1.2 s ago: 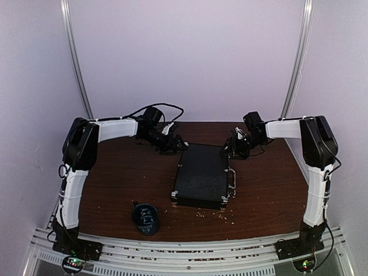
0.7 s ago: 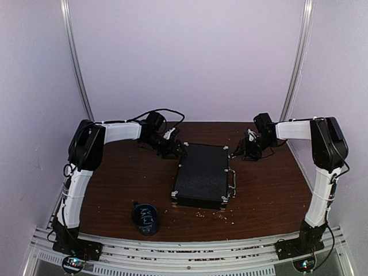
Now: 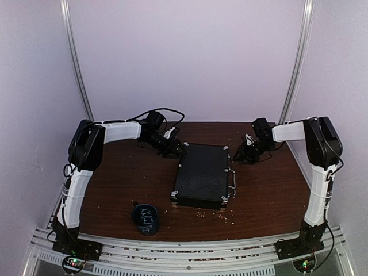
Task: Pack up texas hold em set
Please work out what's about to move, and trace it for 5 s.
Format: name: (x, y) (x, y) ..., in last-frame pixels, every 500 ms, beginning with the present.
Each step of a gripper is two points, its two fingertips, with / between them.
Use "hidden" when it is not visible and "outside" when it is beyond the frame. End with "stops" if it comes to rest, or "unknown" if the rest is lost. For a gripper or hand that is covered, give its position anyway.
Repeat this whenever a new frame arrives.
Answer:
robot's left gripper: (180, 157)/(186, 155) (180, 157)/(186, 154) (180, 157)/(186, 155) (181, 157)/(187, 155) (182, 157)/(187, 155) (182, 157)/(187, 155) (171, 155)/(180, 153) (171, 170)/(182, 168) (173, 178)/(184, 177) (165, 187)/(175, 187) (165, 189)/(174, 189)
robot's right gripper: (233, 160)/(239, 163) (236, 159)/(240, 163) (233, 162)/(236, 165) (231, 162)/(234, 164) (230, 162)/(231, 163) (229, 162)/(230, 162) (234, 161)/(239, 164) (241, 171)/(250, 176) (233, 189)/(242, 193) (234, 194)/(241, 197) (230, 196)/(236, 198)

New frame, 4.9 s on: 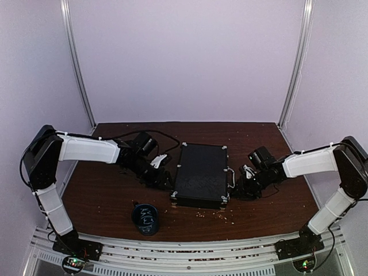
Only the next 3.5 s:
robot's left gripper: (165, 189)/(174, 189) (166, 187)/(175, 187) (166, 189)/(174, 189) (166, 192)/(173, 193) (167, 193)/(173, 193) (163, 187)/(175, 189) (162, 149)/(177, 150) (96, 152)/(109, 146)
robot's right gripper: (230, 196)/(236, 198) (230, 196)/(235, 199) (229, 199)/(234, 201) (224, 200)/(226, 201) (223, 201)/(224, 202) (226, 196)/(234, 199) (227, 156)/(244, 158) (262, 144)/(278, 150)

